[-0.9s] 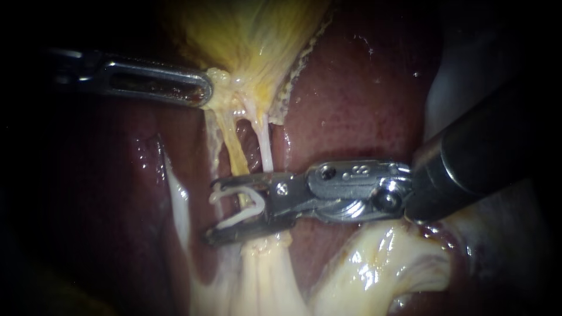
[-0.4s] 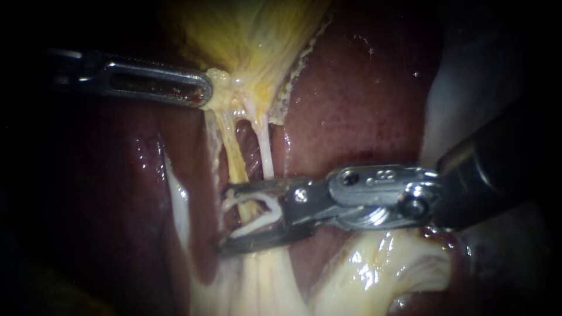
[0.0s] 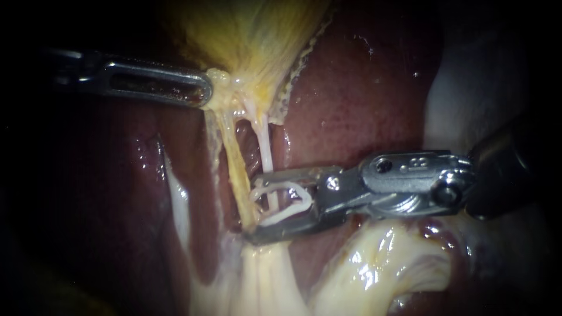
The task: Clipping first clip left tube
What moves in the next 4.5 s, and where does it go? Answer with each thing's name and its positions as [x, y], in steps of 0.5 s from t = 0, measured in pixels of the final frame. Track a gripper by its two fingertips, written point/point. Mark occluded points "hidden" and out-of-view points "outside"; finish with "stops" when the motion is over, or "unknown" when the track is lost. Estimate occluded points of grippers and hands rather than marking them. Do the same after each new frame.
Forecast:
white surgical clip: [284, 202] [287, 189] [293, 183] [299, 188] [284, 192] [270, 188] [249, 205] [228, 222] [231, 217] [233, 214]
yellow tube (duct): [236, 170] [234, 169] [236, 169] [236, 169] [236, 169] [235, 167] [230, 171] [224, 176] [228, 174] [230, 174]
pale pink tube (artery): [268, 174] [255, 171] [268, 169] [268, 171] [273, 170] [271, 167] [268, 171] stops
right gripper: [254, 182]/[246, 237] [262, 169]/[253, 219] [268, 166]/[259, 212] [268, 168]/[261, 223] [256, 174]/[249, 226] [245, 172]/[239, 219] [222, 191]/[217, 236] [198, 210]/[196, 252] [200, 214]/[197, 239] [201, 216]/[198, 232]

